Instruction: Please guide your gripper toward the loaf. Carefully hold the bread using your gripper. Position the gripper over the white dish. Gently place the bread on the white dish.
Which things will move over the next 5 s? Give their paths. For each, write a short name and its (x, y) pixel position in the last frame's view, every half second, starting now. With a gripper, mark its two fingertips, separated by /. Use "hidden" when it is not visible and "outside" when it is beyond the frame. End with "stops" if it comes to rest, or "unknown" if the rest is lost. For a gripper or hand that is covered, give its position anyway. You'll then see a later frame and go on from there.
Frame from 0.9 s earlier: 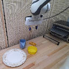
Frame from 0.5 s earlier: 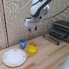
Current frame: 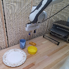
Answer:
small golden bread loaf: (33, 44) (33, 44) (33, 44) (33, 44) (33, 44) (33, 44) (33, 40) (33, 35) (29, 36) (23, 41) (16, 47)
gripper: (35, 33)/(30, 34) (36, 37)/(32, 38) (35, 40)/(31, 42) (36, 42)/(32, 44) (36, 43)/(32, 45) (35, 43)/(32, 44) (35, 41)/(32, 42) (35, 34)/(32, 35) (30, 33)/(27, 34) (24, 38)/(21, 39) (18, 47)/(14, 49)

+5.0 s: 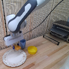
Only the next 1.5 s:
small golden bread loaf: (16, 47) (15, 53) (15, 55) (14, 55)
gripper: (18, 47)/(14, 49) (16, 53)/(12, 55) (16, 55)/(11, 57) (16, 55)/(11, 57)

